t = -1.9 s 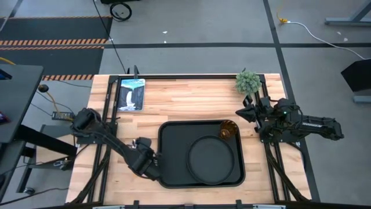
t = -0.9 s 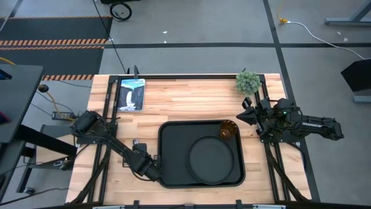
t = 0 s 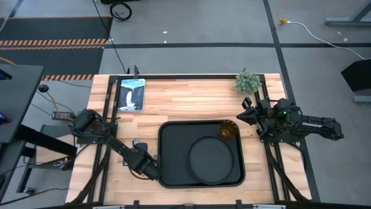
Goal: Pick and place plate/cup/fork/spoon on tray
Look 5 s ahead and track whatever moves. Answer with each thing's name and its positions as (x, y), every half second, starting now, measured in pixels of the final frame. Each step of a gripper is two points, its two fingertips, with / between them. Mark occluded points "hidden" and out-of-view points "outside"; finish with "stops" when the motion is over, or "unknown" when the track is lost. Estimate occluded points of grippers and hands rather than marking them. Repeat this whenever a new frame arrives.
fork with orange handle: (144, 160) (144, 160) (145, 160) hidden (177, 156) (181, 158) (179, 160) stops
robot's left gripper: (144, 161)/(144, 161) (143, 159)/(144, 159) (144, 158)/(145, 158) (149, 155)/(150, 155) (174, 154)/(175, 154) (184, 154)/(184, 154) (179, 159)/(180, 159) (180, 159)/(180, 159) (178, 160)/(182, 161) stops

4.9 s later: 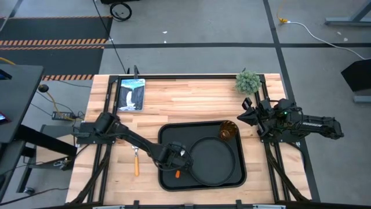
robot's left gripper: (179, 162)/(183, 163) (179, 163)/(182, 164) (178, 177)/(180, 179) (176, 175)/(177, 178) (177, 175)/(178, 178) (178, 175)/(180, 178) (179, 174)/(180, 178) (177, 178)/(178, 181) (178, 176)/(179, 179) (182, 174)/(184, 177) (167, 163)/(168, 164)

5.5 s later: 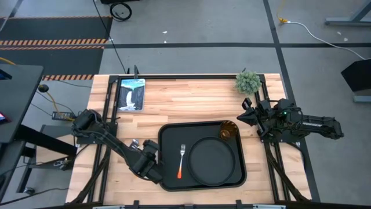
spoon with yellow-orange handle: (136, 157) (136, 157) (136, 157) (136, 157) (136, 157) (138, 157) (139, 156) (149, 154) (160, 152) (168, 153) (169, 157)
robot's left gripper: (150, 155)/(150, 155) (137, 153)/(137, 153) (132, 160)/(133, 160) (132, 159)/(139, 160) (134, 159)/(140, 160) (136, 162)/(139, 162) (137, 161)/(140, 161) (145, 155)/(147, 155) (163, 151)/(165, 151) (170, 158)/(172, 158) (169, 162)/(171, 162)

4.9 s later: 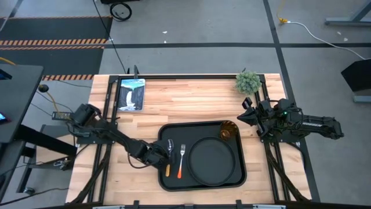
robot's left gripper: (169, 162)/(171, 162) (167, 161)/(172, 161) (175, 146)/(178, 149) (186, 115)/(189, 122) (193, 101)/(195, 108) (194, 106)/(195, 115) (192, 116)/(192, 123) (167, 132)/(165, 140) (150, 128)/(147, 135) (144, 130)/(142, 136) (144, 128)/(142, 134)
robot's right gripper: (238, 118)/(238, 118) (238, 118)/(238, 118) (240, 117)/(240, 117) (236, 110)/(236, 110) (237, 104)/(237, 104) stops

